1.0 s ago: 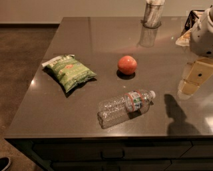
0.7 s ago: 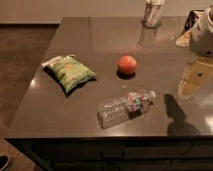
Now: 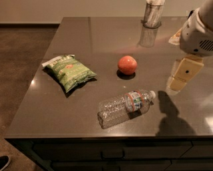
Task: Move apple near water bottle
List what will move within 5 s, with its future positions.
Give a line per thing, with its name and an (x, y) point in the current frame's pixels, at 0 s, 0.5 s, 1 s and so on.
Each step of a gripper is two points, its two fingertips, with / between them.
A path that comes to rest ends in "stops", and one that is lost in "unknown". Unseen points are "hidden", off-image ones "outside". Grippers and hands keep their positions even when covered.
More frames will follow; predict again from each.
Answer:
red apple: (127, 65) (127, 65) (127, 65) (127, 65) (127, 65) (127, 65) (128, 65) (130, 65) (131, 65) (128, 70) (125, 76)
robot gripper: (171, 93)/(174, 73) (156, 88)/(159, 70) (141, 83)/(144, 66) (130, 79)/(133, 63) (127, 78)/(131, 62) (124, 76)/(128, 61) (124, 74)/(129, 61) (125, 72)/(131, 61) (125, 70)/(133, 61) (121, 75)/(131, 66) (116, 80)/(129, 71)

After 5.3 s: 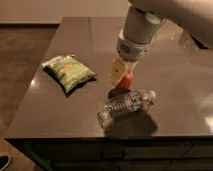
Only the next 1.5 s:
red apple: (123, 79) (119, 83) (114, 86) (115, 87)
robot gripper: (113, 84)/(127, 75) (109, 87)/(123, 78) (104, 91)/(119, 81) (105, 93)/(120, 82)

